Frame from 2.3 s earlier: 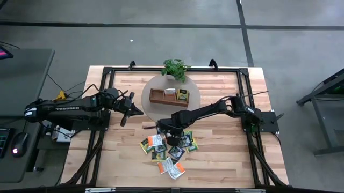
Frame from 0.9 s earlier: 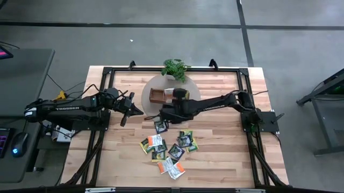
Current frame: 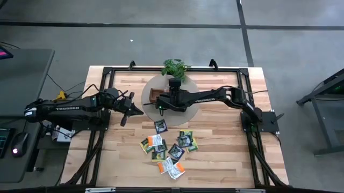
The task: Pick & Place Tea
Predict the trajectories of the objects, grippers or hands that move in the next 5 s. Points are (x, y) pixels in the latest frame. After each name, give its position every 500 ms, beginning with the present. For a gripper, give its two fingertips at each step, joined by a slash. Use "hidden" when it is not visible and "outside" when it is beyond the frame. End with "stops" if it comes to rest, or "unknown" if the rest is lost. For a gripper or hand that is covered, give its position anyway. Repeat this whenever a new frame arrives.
robot's right gripper: (174, 86)/(174, 86) (173, 87)/(173, 87) (174, 88)/(174, 88) (173, 90)/(173, 90) (173, 91)/(173, 90) (173, 92)/(173, 89) (173, 90)/(173, 88) (171, 95)/(171, 93) (170, 114)/(171, 112) (171, 131)/(172, 128) (166, 134)/(168, 131)

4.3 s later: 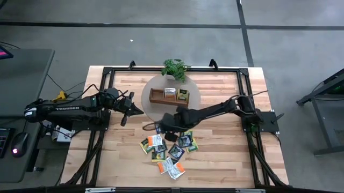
robot's right gripper: (172, 125)/(173, 122) (168, 134)/(170, 132) (161, 143)/(163, 141) (159, 137)/(162, 136) (160, 137)/(162, 136) (158, 138)/(164, 135) (154, 141)/(160, 139) (157, 142)/(163, 139) (159, 142)/(165, 139) (159, 143)/(164, 138) (158, 140)/(164, 135)

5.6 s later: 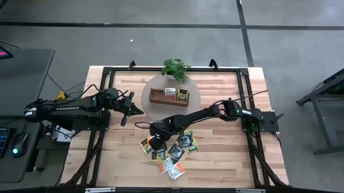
robot's right gripper: (159, 140)/(164, 134) (160, 138)/(165, 134) (162, 135)/(163, 134) (162, 135)/(162, 135) (159, 136)/(159, 136) (156, 137)/(156, 137) (156, 133)/(156, 133) (162, 128)/(162, 128) (174, 115)/(174, 115) (175, 105)/(175, 105) (171, 96)/(171, 96)

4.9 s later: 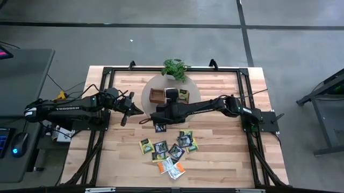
robot's right gripper: (172, 97)/(172, 97) (171, 91)/(171, 91) (170, 90)/(170, 90) (171, 90)/(171, 90) (171, 90)/(171, 90) (171, 91)/(171, 91) (171, 92)/(171, 89) (171, 95)/(170, 90) (176, 104)/(177, 98) (185, 124)/(188, 118) (185, 143)/(189, 138)

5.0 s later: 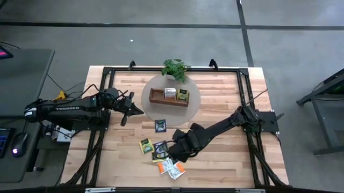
orange and white tea bag: (166, 165) (166, 165) (166, 165) (166, 165) (166, 165) (165, 166) (164, 167) (164, 167) (164, 168) (164, 163) (170, 150)
robot's right gripper: (185, 143)/(189, 138) (178, 163)/(182, 158) (173, 165)/(178, 159) (170, 168)/(175, 162) (168, 167)/(174, 162) (166, 170)/(172, 164) (168, 168)/(172, 165) (170, 166)/(170, 166) (169, 167)/(169, 167) (169, 162)/(169, 162) (176, 142)/(176, 142)

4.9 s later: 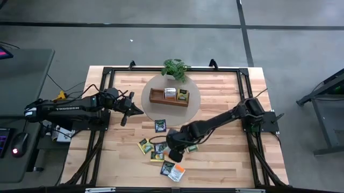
orange and white tea bag: (170, 150) hidden hidden hidden hidden hidden hidden hidden hidden hidden (170, 93)
robot's right gripper: (175, 147)/(175, 147) (183, 119)/(183, 119) (185, 98)/(185, 98) (177, 91)/(177, 91) (171, 89)/(171, 89) (171, 91)/(171, 91) (173, 90)/(173, 90) (173, 90)/(173, 89) (172, 92)/(171, 87) (170, 93)/(169, 88) (166, 117)/(165, 111)

